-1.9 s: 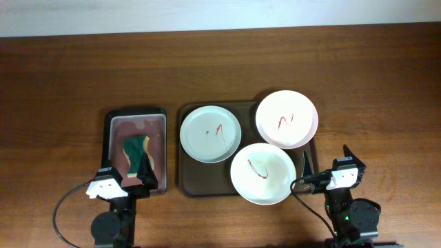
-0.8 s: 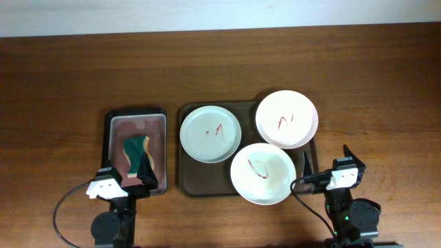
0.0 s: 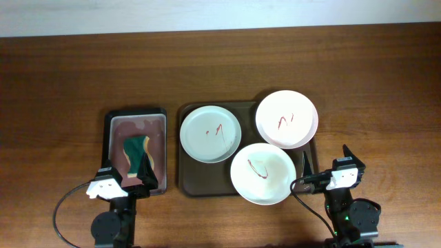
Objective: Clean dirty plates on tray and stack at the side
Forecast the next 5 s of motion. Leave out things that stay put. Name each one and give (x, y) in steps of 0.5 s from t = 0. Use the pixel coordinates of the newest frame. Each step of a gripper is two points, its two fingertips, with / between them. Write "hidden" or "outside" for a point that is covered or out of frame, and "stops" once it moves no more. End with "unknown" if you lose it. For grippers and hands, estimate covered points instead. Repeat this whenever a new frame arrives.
green and yellow sponge: (138, 156) (138, 156) (138, 156) (138, 156) (138, 155) (139, 149) (141, 147) (143, 145) (144, 145) (135, 122) (135, 119)
robot's left gripper: (110, 162)/(143, 156) (109, 160)/(143, 151) (117, 149)/(152, 142) (116, 153)/(146, 143) (139, 158)/(140, 158) (135, 146)/(139, 145) (140, 156)/(145, 154) (142, 154)/(142, 154) (144, 145)/(145, 144) (134, 121)/(135, 121) (129, 124)/(129, 124)
robot's right gripper: (306, 152)/(342, 146) (304, 157)/(339, 152) (297, 152)/(331, 145) (293, 153)/(326, 145) (293, 153)/(326, 145) (286, 164)/(308, 161) (288, 176)/(294, 176) (287, 175)/(288, 175) stops

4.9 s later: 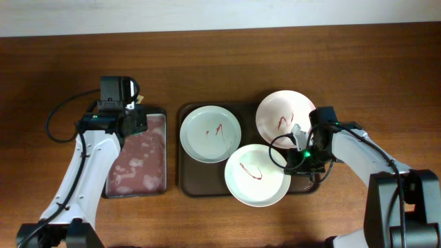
green and yellow sponge: (131, 112) (151, 151) (161, 150) (148, 134) (192, 143) (251, 157) (248, 167) (245, 147) (185, 132) (163, 129) (163, 129)
white plate: (258, 175) (258, 175) (258, 175) (258, 175) (258, 175) (258, 175) (255, 173) (256, 176) (266, 165) (275, 134) (267, 127)
robot's left gripper: (129, 115)/(130, 115) (150, 159)/(150, 159) (162, 150)/(163, 150) (146, 133)/(146, 133) (158, 132)/(158, 132) (248, 156)/(248, 156) (247, 168)/(247, 168) (244, 147)/(245, 147) (187, 132)/(187, 132) (162, 127)/(162, 127) (162, 127)/(162, 127)
robot's right gripper: (286, 173)/(286, 173) (286, 173)/(286, 173) (286, 173)/(286, 173) (286, 173)/(286, 173) (286, 173)/(286, 173) (286, 172)/(286, 172) (284, 172)/(284, 172) (285, 173)/(285, 173) (297, 161)/(297, 161) (308, 128)/(308, 128) (296, 121)/(297, 121)

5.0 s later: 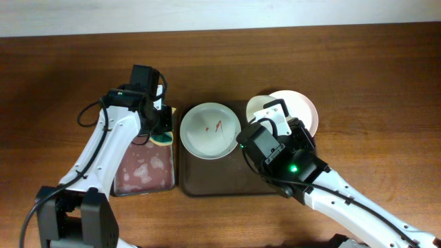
white plate: (267, 127) (268, 120) (326, 126) (359, 135) (356, 143) stops
pale blue plate: (210, 131) (210, 131) (210, 131) (210, 131) (210, 131) (207, 128) (207, 123) (207, 121) (207, 121) (211, 131) (217, 147)
pale pink plate: (287, 119) (287, 119) (287, 119) (287, 119) (287, 119) (283, 115) (280, 111) stops
dark brown tray: (248, 149) (248, 149) (248, 149) (248, 149) (248, 149) (245, 144) (245, 139) stops
robot's right gripper: (296, 121)/(297, 121) (296, 112)/(296, 112) (348, 116)/(348, 117) (375, 144)/(389, 156) (322, 181)/(332, 187) (313, 181)/(316, 183) (309, 173)/(319, 179) (266, 110)/(282, 108) (220, 135)/(232, 139) (236, 145)/(240, 146) (242, 138)/(249, 136)

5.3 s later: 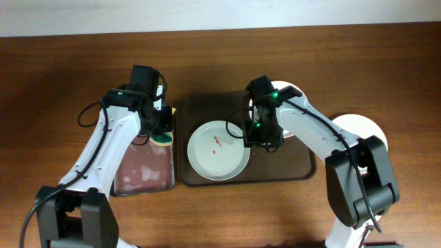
green and yellow sponge: (163, 129) (163, 129) (163, 129) (174, 131) (197, 135) (212, 148) (217, 151) (218, 149) (216, 147) (199, 149) (207, 158)
pale blue plate: (218, 150) (215, 151) (211, 151) (213, 150) (218, 149) (219, 154) (218, 157) (217, 158) (216, 160) (217, 161) (219, 163)
robot's left gripper: (162, 127)/(162, 127) (162, 127)/(162, 127) (162, 128)/(162, 128) (162, 128)/(162, 128) (187, 131)/(188, 131) (210, 147)/(210, 147) (219, 153)/(219, 153) (202, 142)/(202, 142) (216, 148)/(216, 148) (197, 145)/(197, 145) (206, 159)/(207, 159)
robot's right gripper: (245, 146)/(261, 146) (243, 156)/(243, 156) (237, 155)/(248, 155) (234, 170)/(234, 170) (242, 157)/(254, 157) (247, 150)/(248, 150) (244, 151)/(244, 151) (243, 154)/(244, 154) (244, 155)/(244, 155) (243, 157)/(249, 156) (249, 164)/(250, 164)

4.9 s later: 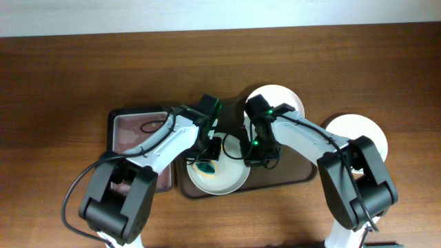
green and yellow sponge: (206, 158) (212, 157) (219, 155) (214, 151) (183, 140) (161, 136) (156, 145) stops
pale blue plate: (218, 163) (220, 163) (221, 163) (222, 163) (221, 165) (227, 155) (234, 134) (228, 125) (235, 134) (236, 152) (235, 160)
robot's left gripper: (208, 159)/(208, 159) (200, 140)/(200, 140) (218, 161)/(218, 161) (212, 151)/(212, 151) (195, 140)/(195, 140) (155, 136)/(155, 136) (151, 145)/(160, 142) (144, 146)/(166, 141) (144, 147)/(166, 142) (153, 144)/(156, 144) (149, 146)/(161, 143)
robot's right gripper: (247, 165)/(249, 165) (251, 162)/(251, 162) (251, 162)/(251, 162) (252, 163)/(252, 163) (250, 165)/(257, 164) (244, 154)/(244, 154) (267, 120)/(267, 120) (258, 110)/(258, 110) (283, 115)/(283, 115) (259, 149)/(268, 148) (260, 166)/(269, 165)

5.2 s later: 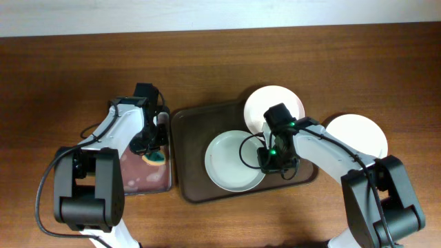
green and yellow sponge: (155, 149) (139, 109) (149, 124) (162, 142) (199, 146) (216, 154) (213, 147) (178, 143) (158, 149) (166, 154) (170, 158)
pale blue plate: (236, 161) (233, 164) (233, 165) (233, 165) (232, 165) (232, 165) (232, 165) (232, 165) (237, 152) (246, 128) (252, 114)
basin of soapy water: (139, 151) (139, 151) (139, 151) (139, 151) (139, 151) (139, 151) (139, 151) (139, 151) (141, 152) (145, 153) (147, 154)
robot's left gripper: (154, 149)/(154, 149) (138, 119)/(138, 119) (129, 114)/(129, 114) (160, 141)/(160, 141) (189, 138)/(189, 138) (214, 157)/(214, 157) (218, 149)/(218, 149) (167, 137)/(167, 137) (155, 156)/(158, 155) (170, 160)/(174, 159) (165, 155)/(173, 153)
robot's right gripper: (263, 170)/(266, 170) (262, 167)/(263, 167) (262, 167)/(263, 167) (262, 167)/(263, 166) (262, 167)/(263, 166) (261, 165)/(261, 165) (262, 165)/(262, 165) (260, 165)/(263, 165) (268, 141)/(268, 141) (285, 118)/(285, 118) (291, 104)/(291, 104)

